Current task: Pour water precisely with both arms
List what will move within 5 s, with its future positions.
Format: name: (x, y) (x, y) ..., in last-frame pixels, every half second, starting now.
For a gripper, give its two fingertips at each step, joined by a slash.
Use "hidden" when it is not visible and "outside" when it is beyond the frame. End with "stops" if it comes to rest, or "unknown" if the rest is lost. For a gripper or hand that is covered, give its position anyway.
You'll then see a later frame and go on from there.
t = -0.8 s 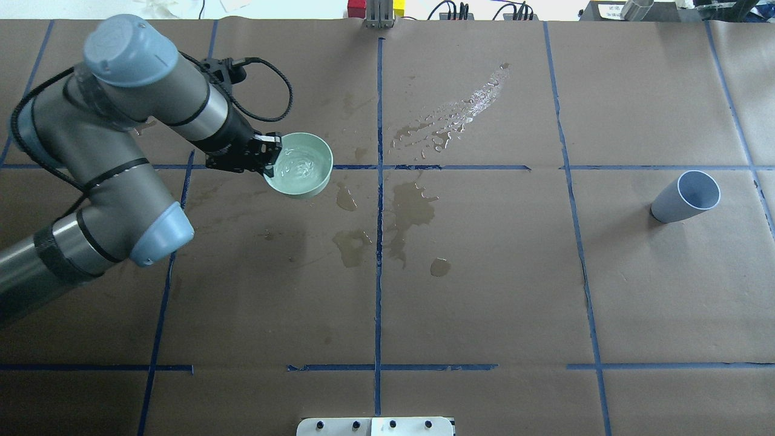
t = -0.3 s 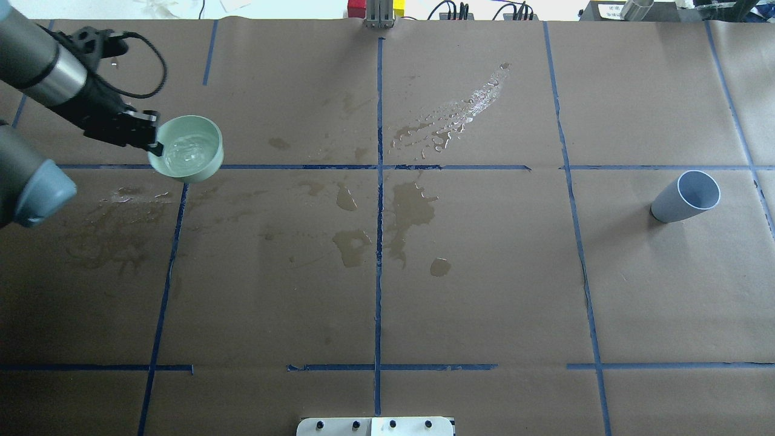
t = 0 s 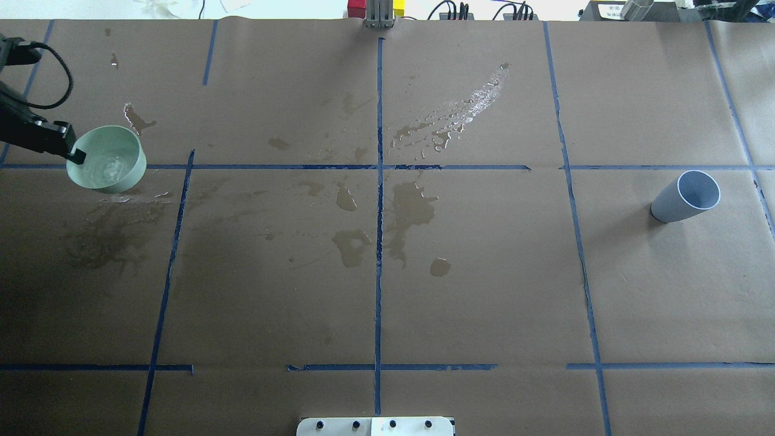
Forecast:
pale green bowl: (107, 159) (59, 187) (58, 193) (61, 202) (70, 212) stops
robot's left gripper: (81, 158)/(82, 158) (32, 183)/(33, 183) (27, 192)/(28, 192) (32, 202)/(33, 202) (42, 212)/(46, 213) (32, 206)/(59, 210) outside/(31, 194) outside outside outside outside

